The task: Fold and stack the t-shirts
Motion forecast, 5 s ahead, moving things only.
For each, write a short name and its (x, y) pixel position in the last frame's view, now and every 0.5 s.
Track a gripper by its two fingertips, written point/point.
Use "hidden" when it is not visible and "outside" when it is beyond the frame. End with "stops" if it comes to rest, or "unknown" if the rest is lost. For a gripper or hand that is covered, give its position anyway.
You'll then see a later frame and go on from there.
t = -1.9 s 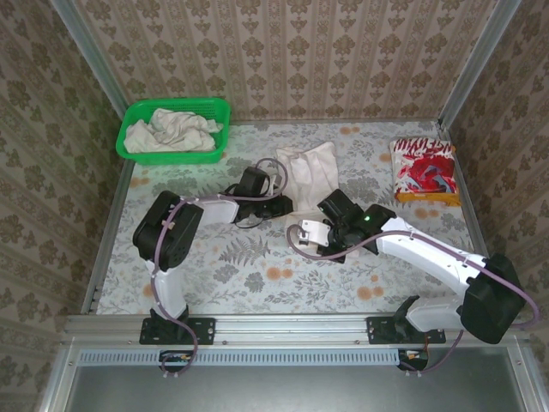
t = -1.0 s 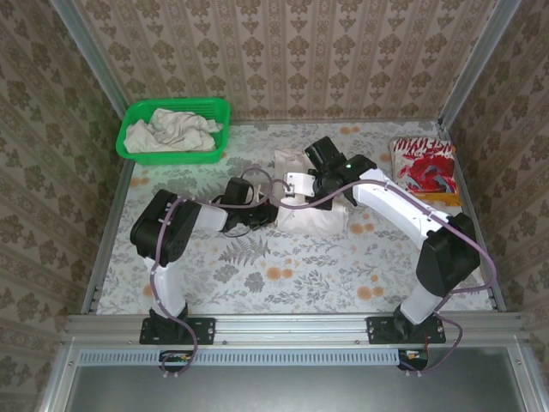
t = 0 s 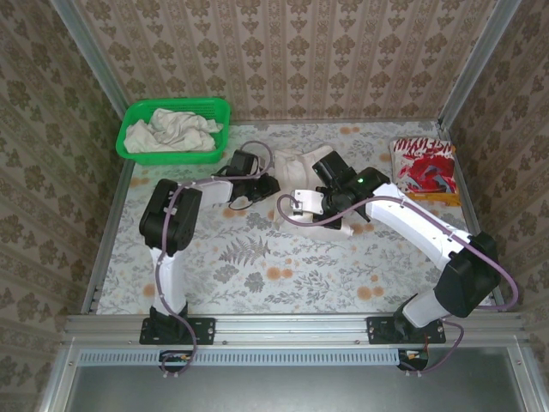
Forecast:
white t-shirt: (310, 194) (310, 194) (307, 187) (304, 182) stops
robot's left gripper: (275, 191)/(279, 189) (274, 194)/(274, 194) (273, 195)/(273, 195) (273, 195)/(273, 195) (273, 195)/(273, 195) (272, 195)/(272, 195) (272, 195)/(272, 195) (270, 196)/(270, 196) (254, 194)/(265, 188) (266, 184)/(279, 177) (283, 181)/(286, 180)
robot's right gripper: (315, 216)/(315, 216) (315, 214)/(315, 214) (301, 172)/(301, 172) (297, 146)/(297, 146) (292, 146)/(292, 146) (295, 150)/(295, 150) (302, 145)/(302, 145) (302, 150)/(307, 134) (307, 138)/(329, 124) (320, 164)/(342, 170) (312, 174)/(331, 181)

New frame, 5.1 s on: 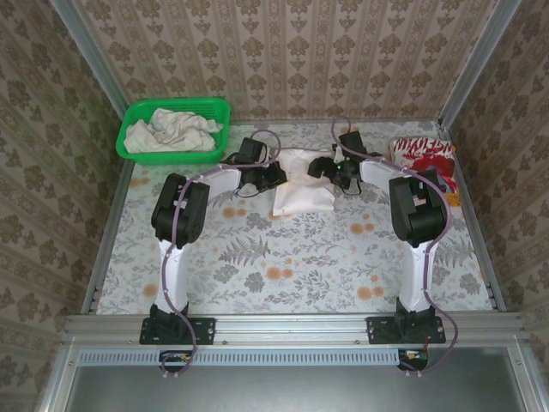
white t-shirt: (303, 182) (303, 183) (301, 183) (301, 183) (299, 183) (298, 184) (314, 183) (359, 167) (405, 151) (415, 157) (421, 159)
robot's left gripper: (285, 181)/(286, 181) (284, 187)/(285, 186) (270, 187)/(288, 179) (270, 190)/(288, 185) (282, 188)/(282, 188) (281, 188)/(283, 187) (260, 192)/(282, 185) stops
robot's right gripper: (312, 173)/(330, 181) (313, 174)/(330, 183) (309, 174)/(325, 183) (309, 174)/(325, 183) (301, 178)/(318, 185) (296, 186)/(298, 186) (318, 182)/(321, 182) (374, 170)/(377, 169) (406, 148)/(410, 147) (420, 153)/(423, 153) (422, 159)/(448, 156)

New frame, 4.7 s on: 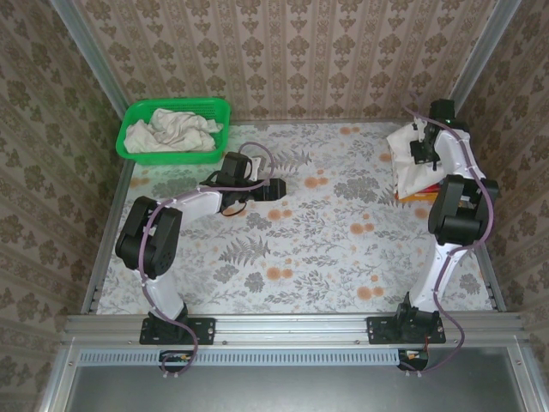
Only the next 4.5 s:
white t-shirt: (419, 159) (422, 160) (425, 160) (426, 161) stops
robot's left gripper: (262, 190)/(284, 189) (261, 192)/(284, 191) (263, 192)/(285, 191) (264, 192)/(286, 192) (264, 193)/(286, 192) (249, 186)/(272, 186) (188, 190)/(217, 191) (159, 204)/(189, 202) (168, 195)/(197, 195) (166, 193)/(196, 192)
robot's right gripper: (422, 158)/(426, 157) (428, 156)/(458, 153) (427, 139)/(449, 144) (412, 154)/(440, 161) (411, 149)/(440, 154) (409, 162)/(437, 170) (368, 176)/(397, 178) (367, 194)/(396, 194) stops

